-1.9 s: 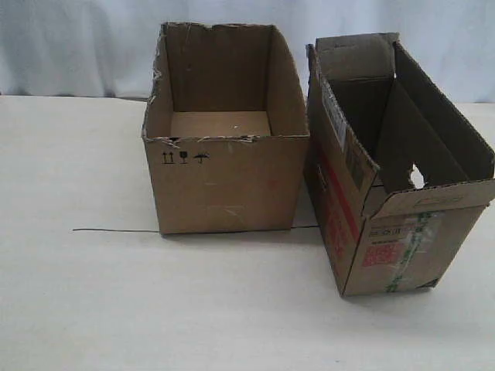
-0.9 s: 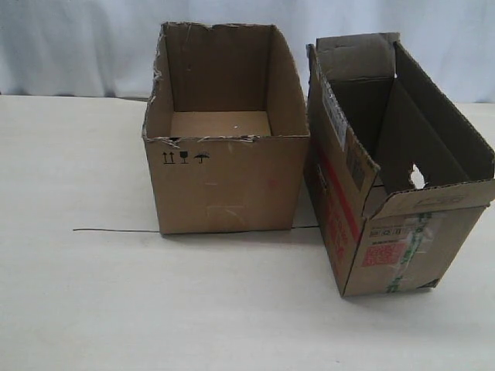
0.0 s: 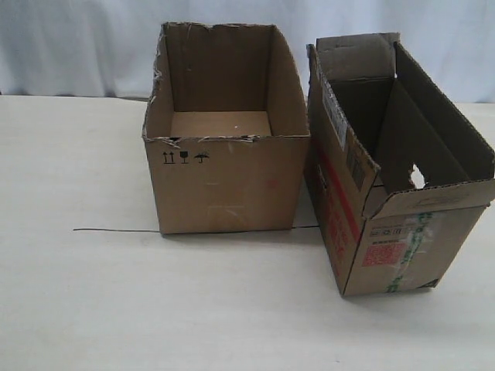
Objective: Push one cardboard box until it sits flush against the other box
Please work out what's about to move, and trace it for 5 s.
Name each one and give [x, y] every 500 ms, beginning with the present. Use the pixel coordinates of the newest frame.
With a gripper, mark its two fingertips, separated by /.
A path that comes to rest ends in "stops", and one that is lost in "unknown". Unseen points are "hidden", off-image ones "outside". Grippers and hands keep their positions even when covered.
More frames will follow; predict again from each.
narrow cardboard box with green tape: [393, 165] [393, 165] [393, 165] [393, 164] [386, 151] [376, 135] [367, 119] stops
robot's right gripper: outside outside [478, 248]/[482, 248] [433, 271]/[438, 270] [418, 244]/[422, 243] [389, 226]/[392, 225] [416, 211]/[421, 211] outside outside outside [448, 146]/[450, 148]

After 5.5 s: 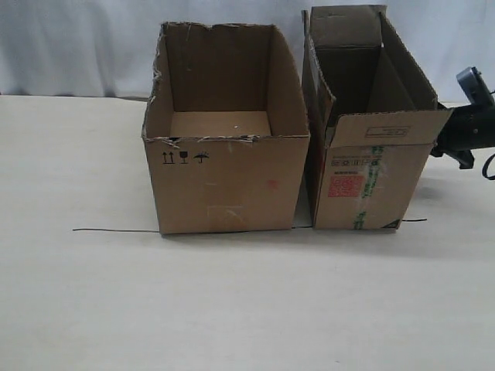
narrow cardboard box with green tape: [368, 119] [354, 119] stops
robot's right gripper: [414, 139]/[415, 141] [394, 142]/[395, 144] [386, 143]/[387, 145] [408, 124]/[409, 126] [439, 139]/[441, 142] [411, 139]/[412, 141] [409, 134]/[410, 137] [408, 134]/[409, 137] [426, 135]/[427, 137] [412, 119]/[413, 121] [395, 124]/[396, 126]

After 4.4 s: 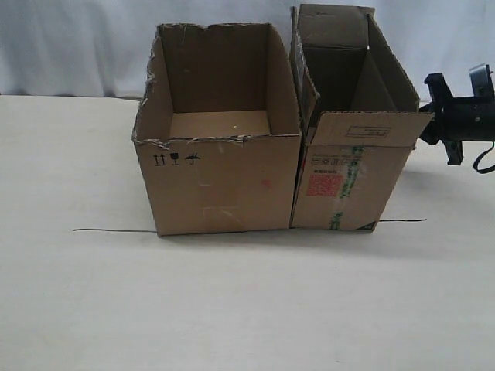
robot's right gripper: [412, 122]/[413, 124] [402, 124]/[403, 126] [387, 124]/[388, 127] [454, 114]/[455, 117] [461, 132]/[463, 134] outside outside outside outside outside outside

